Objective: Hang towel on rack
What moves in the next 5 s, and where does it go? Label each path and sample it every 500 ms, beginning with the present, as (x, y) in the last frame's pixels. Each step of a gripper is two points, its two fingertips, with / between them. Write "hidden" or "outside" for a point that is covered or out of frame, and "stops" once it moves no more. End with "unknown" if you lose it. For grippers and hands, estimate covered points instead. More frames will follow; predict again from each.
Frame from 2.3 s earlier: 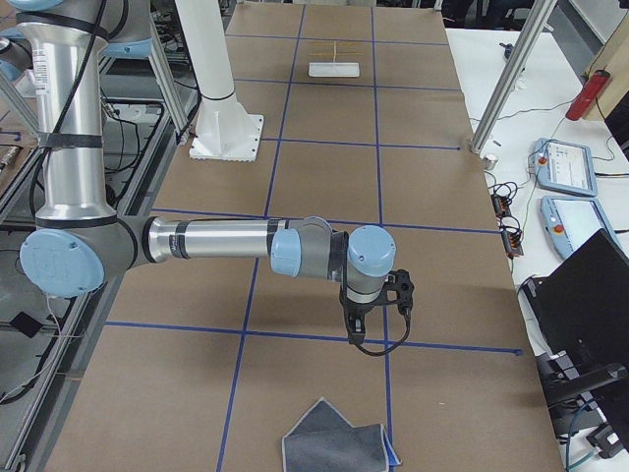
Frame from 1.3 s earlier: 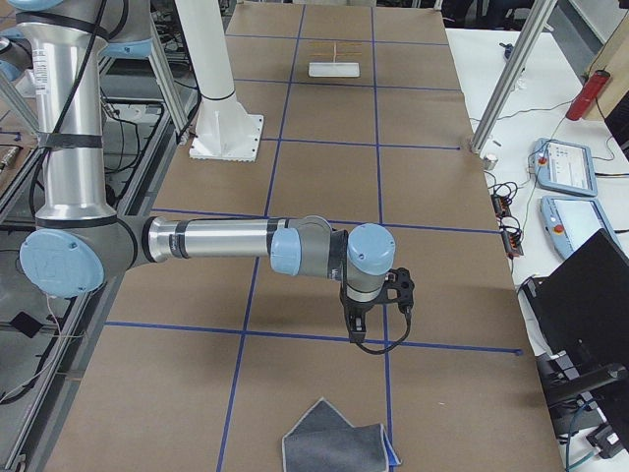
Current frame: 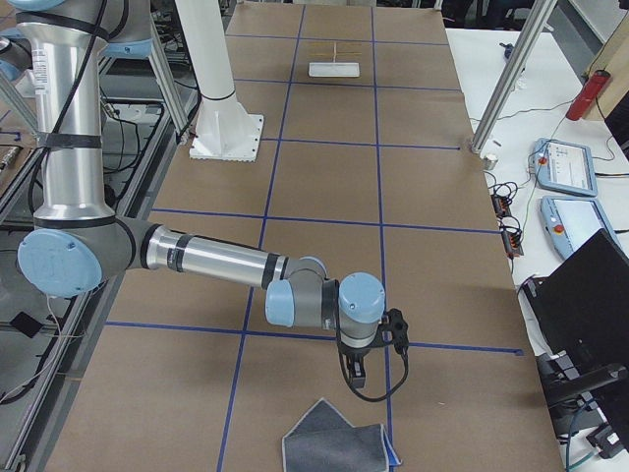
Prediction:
gray and blue towel: (337, 442) (337, 442) (337, 442) (337, 442) (337, 442) (337, 442) (338, 443) (341, 444) (344, 445) (363, 436) (404, 392)
robot's right gripper: (349, 341)/(354, 378) (359, 401)/(369, 440) (360, 414)/(370, 454) (349, 412)/(358, 451) (346, 411)/(356, 449) (345, 412)/(356, 450) (345, 417)/(356, 455) (344, 421)/(355, 458) (349, 440)/(351, 445) (374, 441)/(374, 442) (419, 379)/(419, 379)

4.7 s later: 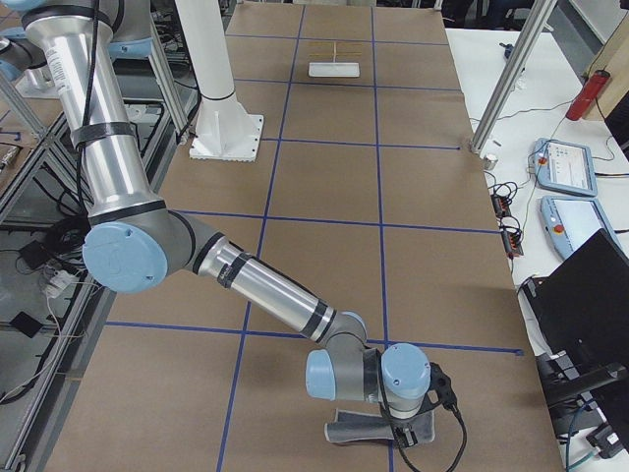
gray and blue towel: (380, 427) (400, 352) (390, 256) (379, 170) (362, 142) (353, 125) (352, 123) (352, 121) (352, 121) (351, 122) (349, 127)
robot's left gripper: outside/(364, 0) outside/(368, 3) (385, 17)/(386, 24) (387, 45)/(393, 51) (385, 64)/(396, 66) (374, 79)/(388, 78) (359, 94)/(371, 93) (355, 98)/(366, 97) (356, 99)/(363, 98) (358, 99)/(362, 98) (361, 98)/(361, 98)
robot's right gripper: (395, 424)/(395, 425) (431, 329)/(431, 330) (417, 208)/(417, 208) (384, 148)/(384, 148) (362, 119)/(362, 119) (357, 106)/(357, 106) stops

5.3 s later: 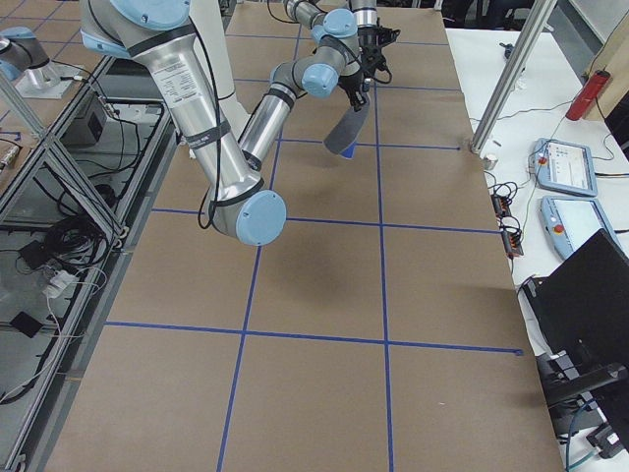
gray and blue towel: (347, 130) hidden hidden hidden (347, 47) (344, 45) (342, 42) (340, 44) (341, 49) stops
robot's left gripper: (365, 94)/(365, 94) (365, 75)/(365, 75) (363, 44)/(363, 44) (353, 31)/(353, 31) (349, 21)/(349, 21) (341, 20)/(341, 20) (341, 20)/(341, 20) (342, 21)/(342, 21) (343, 20)/(344, 21) (348, 14)/(349, 19) outside/(349, 5)
robot's right gripper: (355, 107)/(356, 109) (355, 110)/(364, 130) (367, 135)/(371, 159) (374, 193)/(382, 218) (380, 243)/(387, 272) (384, 257)/(390, 288) (384, 260)/(389, 291) (383, 260)/(389, 291) (384, 260)/(389, 291) (379, 267)/(384, 299) (371, 292)/(375, 324)

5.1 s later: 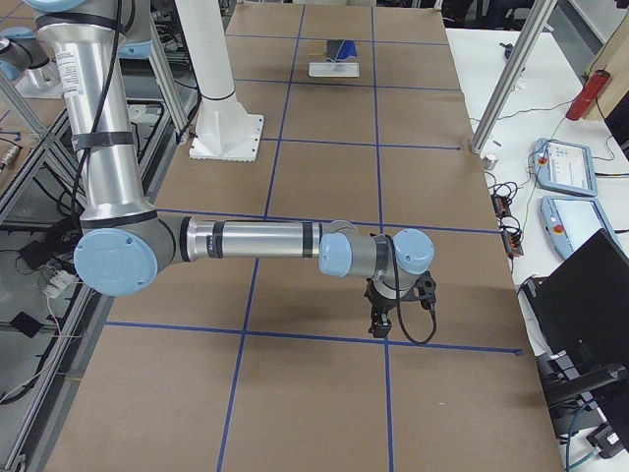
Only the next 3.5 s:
robot's right gripper: (368, 297)/(372, 330) (363, 308)/(367, 342) (359, 313)/(362, 347) (360, 314)/(362, 349) (365, 312)/(367, 347) (369, 309)/(371, 344) stops

